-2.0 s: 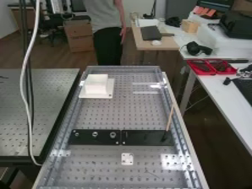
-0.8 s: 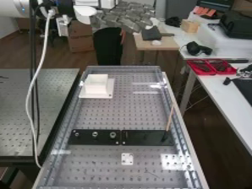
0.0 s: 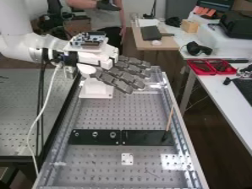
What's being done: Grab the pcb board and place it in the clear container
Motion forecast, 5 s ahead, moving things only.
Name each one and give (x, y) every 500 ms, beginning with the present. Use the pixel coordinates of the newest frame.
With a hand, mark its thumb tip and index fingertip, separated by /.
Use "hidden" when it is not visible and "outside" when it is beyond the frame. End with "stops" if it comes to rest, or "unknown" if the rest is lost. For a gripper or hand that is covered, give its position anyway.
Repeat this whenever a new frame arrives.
white and grey robot hand: (124, 67)/(150, 65) (123, 96)/(142, 95) (123, 108)/(135, 106) (123, 115)/(132, 112) (122, 122)/(130, 120) (124, 127)/(131, 125) (125, 129)/(131, 127) (124, 132)/(130, 130) (125, 133)/(130, 132) (126, 134)/(130, 133) (126, 135)/(129, 134)
human hand, in black glove on the left: (114, 10)/(121, 9) (115, 18)/(121, 18) (116, 24)/(121, 24) (116, 29)/(120, 29) (116, 34)/(120, 33) (116, 36)/(120, 35) (115, 38)/(119, 37) (115, 39)/(118, 39) stops

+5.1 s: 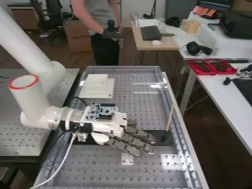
white and grey robot hand: (126, 135)/(129, 134) (126, 135)/(129, 134) (128, 113)/(131, 112) (128, 74)/(133, 73) (136, 64)/(141, 63) (145, 75)/(149, 75) (146, 83)/(152, 83) (144, 81)/(154, 80) (140, 65)/(156, 61) (126, 53)/(148, 46) (111, 50)/(135, 46)
human hand, in black glove on the left: (116, 40)/(118, 40) (116, 39)/(118, 39) (117, 21)/(119, 20) (119, 11)/(121, 10) (121, 16)/(124, 15) (122, 22)/(125, 22) (122, 24)/(125, 24) (121, 21)/(127, 20) (121, 10)/(128, 7) outside outside
human hand, bare on the right: (119, 40)/(121, 48) (119, 40)/(121, 48) (119, 38)/(121, 46) (119, 37)/(121, 45) (119, 36)/(121, 43) (119, 35)/(121, 43) (119, 35)/(120, 43) (121, 34)/(123, 41) (132, 33)/(137, 33) (142, 34)/(150, 33) (142, 34)/(150, 33)

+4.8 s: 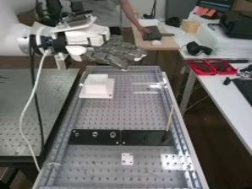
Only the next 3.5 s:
white and grey robot hand: (112, 51)/(136, 46) (110, 50)/(134, 45) (110, 47)/(135, 43) (110, 40)/(138, 31) (110, 39)/(138, 30) (110, 40)/(138, 31) (110, 41)/(138, 33) (110, 41)/(138, 33)
human hand, bare on the right: (142, 34)/(150, 33) (142, 34)/(150, 33) (142, 34)/(150, 33) (142, 34)/(150, 33) (143, 32)/(151, 31) (134, 33)/(140, 35) (126, 33)/(129, 38) (120, 33)/(122, 40)

